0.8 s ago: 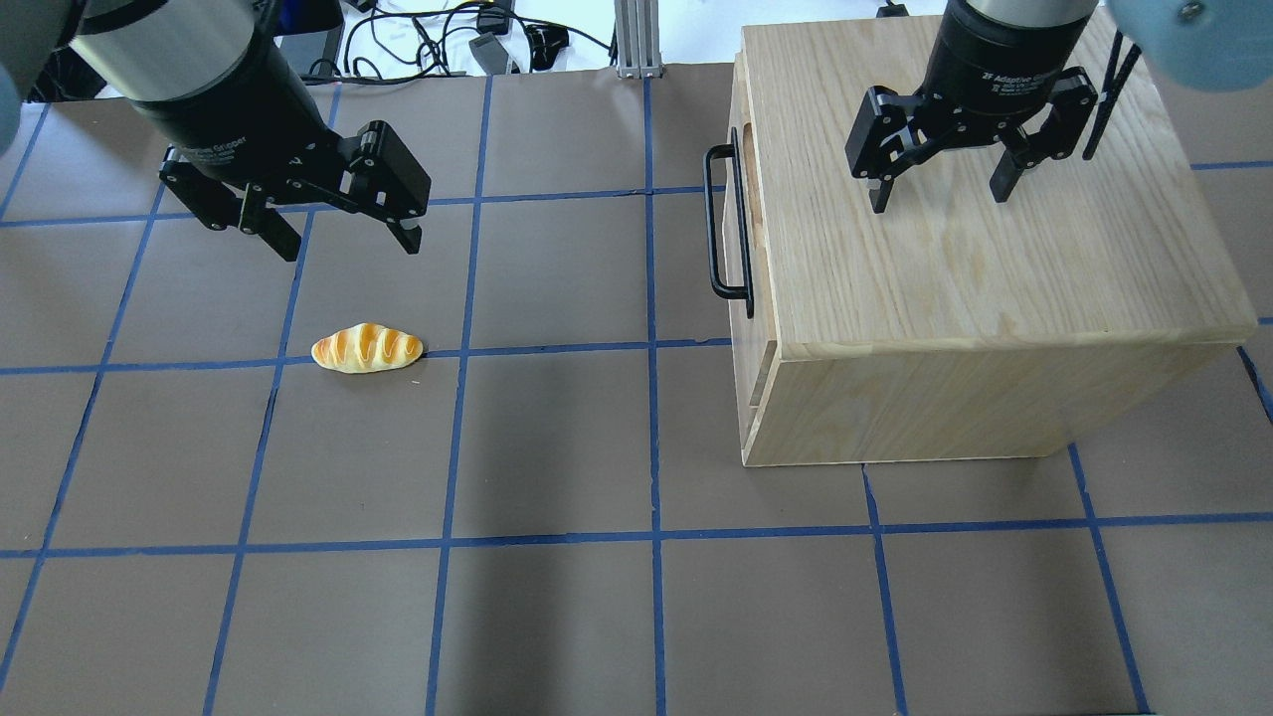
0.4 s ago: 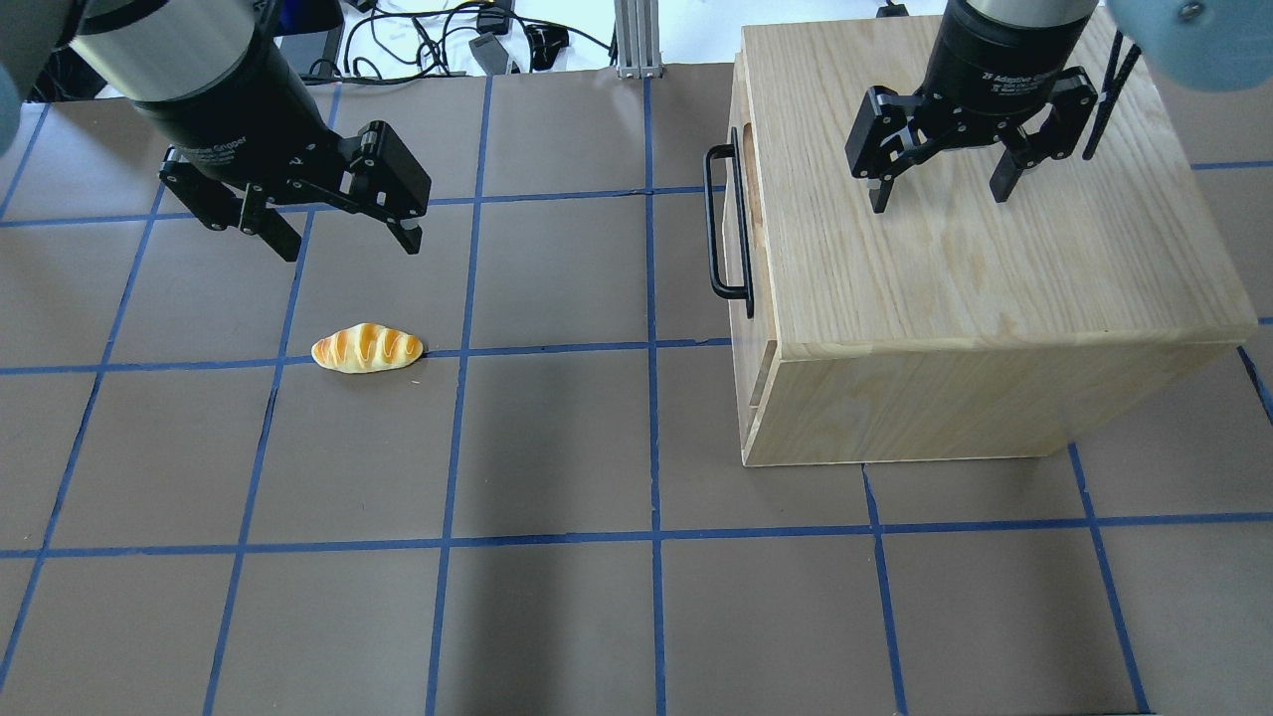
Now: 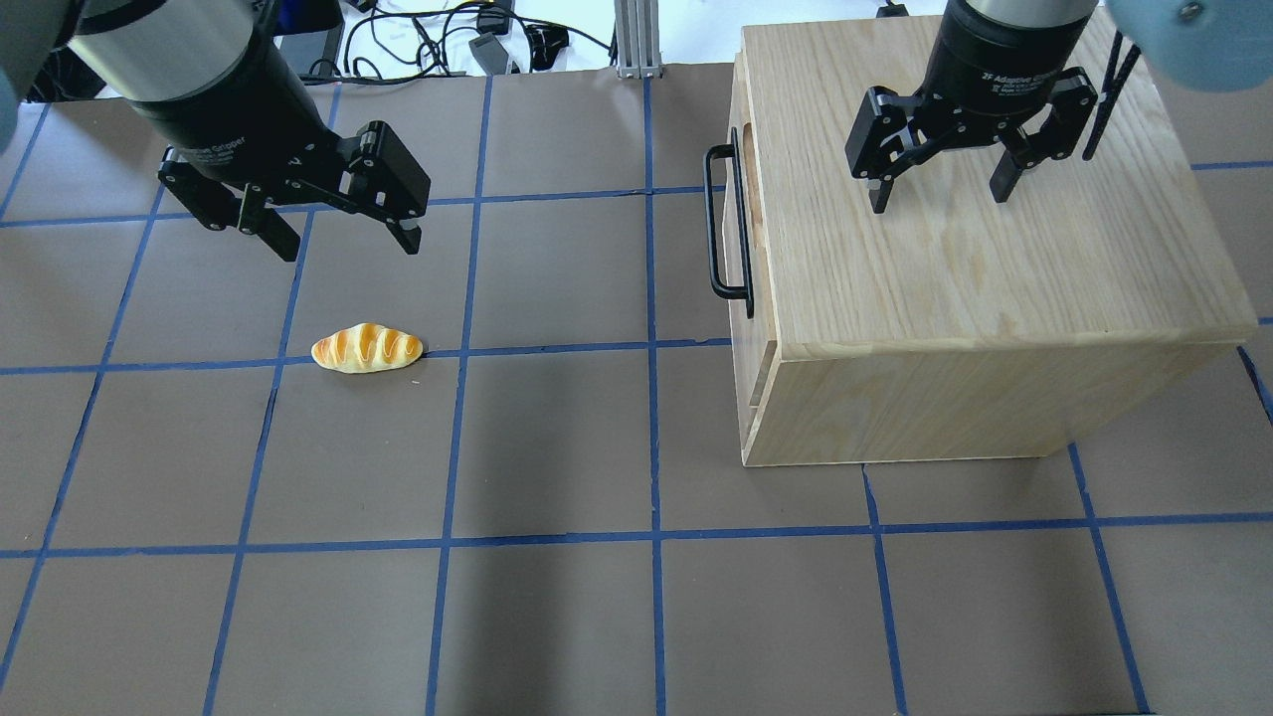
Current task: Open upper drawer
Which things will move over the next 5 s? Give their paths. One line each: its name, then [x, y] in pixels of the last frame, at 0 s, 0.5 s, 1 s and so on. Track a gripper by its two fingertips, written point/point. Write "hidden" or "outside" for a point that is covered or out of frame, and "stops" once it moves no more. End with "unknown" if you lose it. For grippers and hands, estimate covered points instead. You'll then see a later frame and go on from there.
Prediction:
wooden upper drawer with black handle: [871, 227] [871, 227] [871, 227] [871, 227] [871, 227] [871, 227] [871, 227] [834, 228] [753, 231] [679, 234] [650, 235]
left gripper: [292, 257]/[414, 251] [292, 258]/[414, 251] [299, 257]/[420, 249] [341, 245]/[457, 234] [500, 223]/[603, 201] [612, 226]/[705, 199] [631, 231]/[721, 210] [592, 219]/[680, 199] [522, 215]/[606, 195] [456, 215]/[539, 195] [408, 214]/[495, 192]

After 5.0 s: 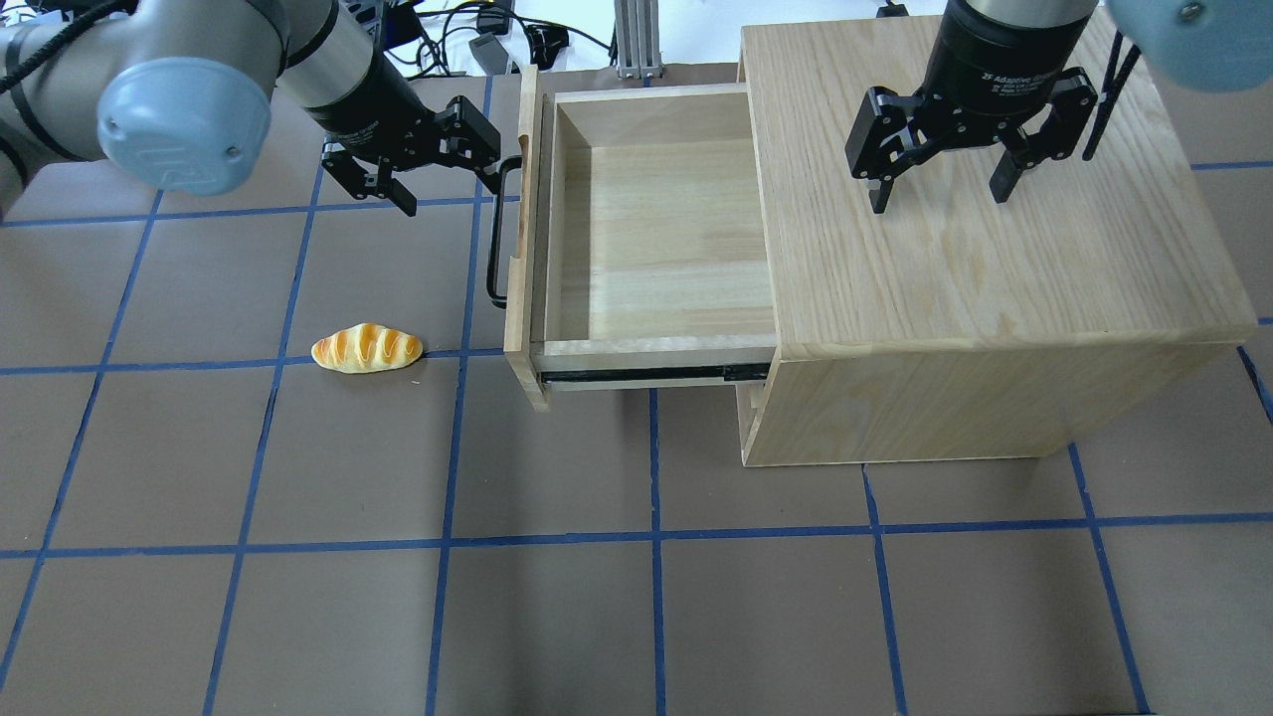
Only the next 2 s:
left gripper: [412, 213]/[497, 191] [331, 244]/[436, 226] [286, 253]/[402, 241] [262, 250]/[384, 242] [274, 229]/[394, 219]

